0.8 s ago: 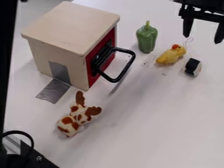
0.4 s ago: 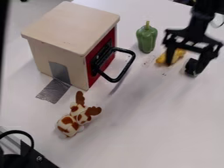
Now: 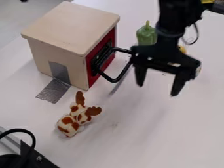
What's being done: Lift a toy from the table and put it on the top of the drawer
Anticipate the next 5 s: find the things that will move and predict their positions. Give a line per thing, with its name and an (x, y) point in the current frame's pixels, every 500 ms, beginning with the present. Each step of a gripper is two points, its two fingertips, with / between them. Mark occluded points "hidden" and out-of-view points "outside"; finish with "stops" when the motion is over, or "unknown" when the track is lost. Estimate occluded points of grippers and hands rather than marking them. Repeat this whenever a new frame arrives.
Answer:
brown and white plush moose: (77, 116) (77, 116) (76, 116) (72, 124) (70, 122) (67, 115) (60, 85) (50, 40) (43, 24) (44, 21) (57, 19)
black robot gripper: (140, 86)/(174, 96) (97, 107)/(127, 122) (72, 110)/(95, 126) (76, 117)/(95, 134) (81, 116)/(91, 127) (81, 115)/(87, 121) (79, 79)/(85, 84) (68, 33)/(74, 36) (58, 18)/(63, 21) (58, 18)/(64, 21) (68, 9)/(80, 12)

